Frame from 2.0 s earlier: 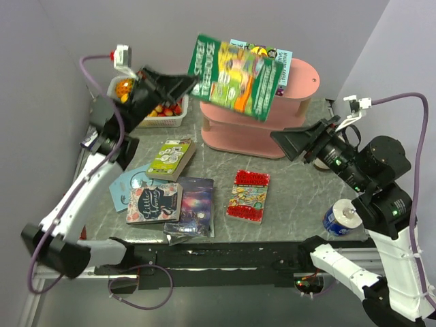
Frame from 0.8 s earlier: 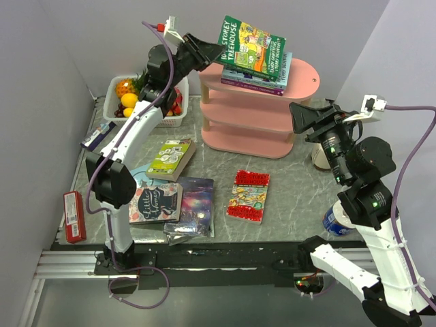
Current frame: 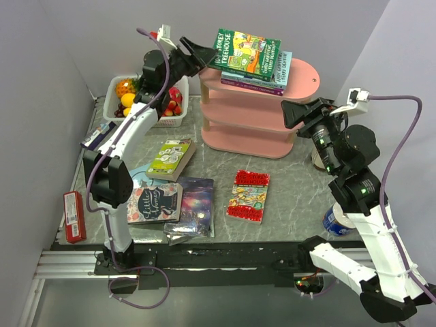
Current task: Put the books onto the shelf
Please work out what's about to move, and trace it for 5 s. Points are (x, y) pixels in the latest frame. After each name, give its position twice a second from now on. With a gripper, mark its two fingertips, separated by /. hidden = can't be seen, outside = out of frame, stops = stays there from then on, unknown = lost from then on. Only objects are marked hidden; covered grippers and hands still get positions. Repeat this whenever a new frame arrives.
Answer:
green Treehouse book: (244, 55) (244, 55) (244, 55) (244, 55) (244, 55) (244, 55) (243, 55) (246, 54) (251, 55) (256, 57) (258, 57)
robot's left gripper: (207, 57)/(216, 50) (171, 50)/(178, 41) (189, 38)/(190, 36) (196, 45)/(198, 43) (201, 46)/(203, 43) (207, 46)/(209, 43) (210, 48)/(212, 45) (213, 48)/(215, 45) (219, 49)/(221, 47) (224, 51)/(226, 49) (225, 51)/(227, 49)
robot's right gripper: (284, 100)/(299, 105) (285, 97)/(296, 101) (294, 83)/(300, 85) (273, 75)/(280, 80) (270, 70)/(276, 75) (268, 68)/(274, 73) (267, 66)/(274, 71) (269, 66)/(275, 71) (274, 69)/(280, 74) (278, 71)/(284, 76) (280, 71)/(286, 76)

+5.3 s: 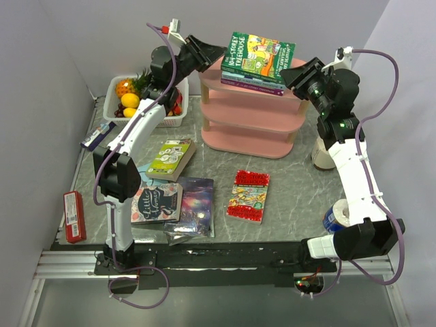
purple galaxy cover book: (191, 206) (191, 206) (191, 206) (191, 206) (191, 206) (190, 206) (188, 206) (186, 207) (193, 212) (205, 219) (208, 217)
floral Little Women book: (154, 204) (154, 204) (154, 204) (154, 204) (154, 204) (151, 204) (146, 206) (144, 209) (142, 213) (140, 217) (140, 218)
robot's left gripper: (226, 51)/(228, 49) (227, 52)/(230, 50) (210, 57)/(215, 50) (155, 105)/(166, 92) (179, 191)/(187, 188) (180, 206)/(184, 204) (180, 206)/(183, 204) (184, 202)/(186, 201) (179, 198)/(186, 194) (186, 202)/(192, 199) (190, 200)/(194, 198)
robot's right gripper: (280, 71)/(287, 76) (282, 72)/(289, 77) (298, 71)/(307, 79) (268, 144)/(276, 148) (223, 194)/(233, 196) (206, 191)/(213, 194) (198, 184)/(202, 186) (196, 187)/(198, 188) (212, 194)/(213, 194) (222, 205)/(227, 207) (221, 202)/(221, 202)

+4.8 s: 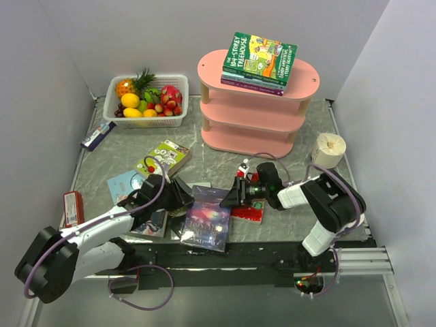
purple galaxy cover book: (206, 218) (210, 216) (227, 175) (236, 160) (246, 145) (256, 127) (257, 118) (252, 117) stops
robot's left gripper: (189, 202)/(193, 200) (180, 194)/(190, 190) (173, 185)/(182, 179) (171, 186)/(180, 180) (170, 186)/(179, 180) (172, 187)/(180, 181) (173, 186)/(182, 180) (175, 186)/(183, 180) (192, 169)/(201, 164) (229, 143)/(234, 140) (239, 134)/(243, 132)
robot's right gripper: (219, 205)/(223, 206) (226, 199)/(226, 200) (246, 169)/(248, 169) (256, 162)/(257, 164) (263, 146)/(264, 148) (274, 132)/(274, 134) (274, 123)/(273, 125) (269, 112)/(267, 126) (265, 117)/(268, 132) (264, 120)/(268, 132) (264, 121)/(268, 133)

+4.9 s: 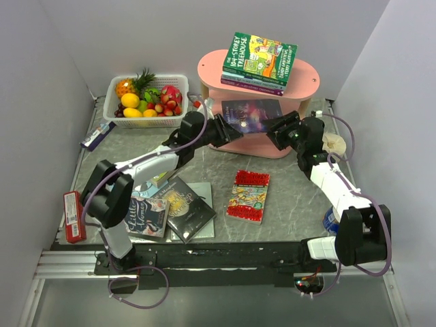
robot's left gripper: (238, 136)/(242, 135) (232, 126)/(235, 124) (213, 132)/(220, 129) (150, 163)/(168, 152) (168, 191)/(174, 186) (176, 206)/(177, 206) (179, 204)/(179, 204) stops
robot's right gripper: (264, 121)/(268, 133) (264, 118)/(269, 130) (268, 121)/(276, 131) (239, 171)/(239, 171) (210, 201)/(219, 200) (208, 216)/(216, 216) (205, 218)/(213, 219) (205, 215)/(211, 217) (206, 208)/(212, 209) (205, 211)/(208, 211) (200, 215)/(202, 216)

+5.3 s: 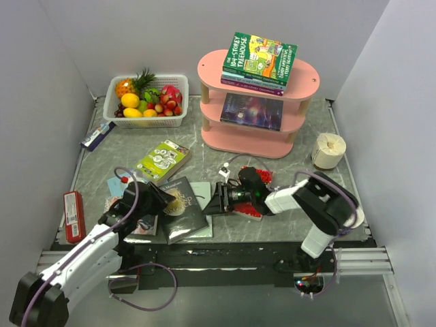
black Moon and Sixpence book: (179, 210) (179, 210) (179, 210) (179, 210) (181, 209) (186, 206) (191, 204) (194, 202) (196, 199) (199, 201) (202, 182)
pale grey book with G: (191, 210) (191, 210) (191, 210) (191, 210) (191, 210) (192, 210) (194, 209) (197, 208) (201, 207) stops
robot's left gripper: (170, 201)/(173, 197) (164, 199)/(165, 198) (164, 221)/(164, 221) (157, 225)/(157, 225) (161, 225)/(161, 225) (165, 225)/(165, 225) (173, 219)/(173, 219) (175, 217)/(175, 217) (177, 217)/(177, 217) (182, 217)/(182, 217) (159, 199)/(172, 186)
robot's right gripper: (202, 212)/(206, 212) (209, 203)/(216, 203) (209, 200)/(216, 199) (205, 201)/(216, 199) (197, 204)/(208, 202) (197, 207)/(207, 204) (209, 218)/(221, 215) (214, 219)/(221, 217) (212, 213)/(218, 211) (214, 209)/(215, 209) (224, 189)/(225, 189)

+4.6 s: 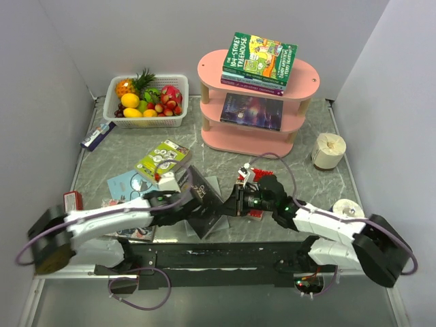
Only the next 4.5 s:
black Moon and Sixpence book: (200, 202) (202, 175) (205, 186) (208, 195) (212, 197) (217, 196) (217, 196) (217, 180) (218, 164) (221, 160)
robot's left gripper: (181, 210)/(182, 210) (153, 195)/(164, 182) (161, 178)/(171, 173) (176, 173)/(179, 173) (192, 171)/(200, 178) (196, 166)/(196, 167) (199, 169)/(200, 169) (194, 157)/(195, 156) (193, 144)/(194, 142) (197, 141)/(197, 139)
robot's right gripper: (216, 210)/(218, 210) (229, 180)/(230, 181) (237, 184)/(237, 185) (245, 198)/(244, 198) (251, 202)/(250, 202) (254, 201)/(252, 200) (248, 170)/(251, 169) (251, 177)/(257, 177) (249, 182)/(249, 185) (246, 183)/(245, 184)

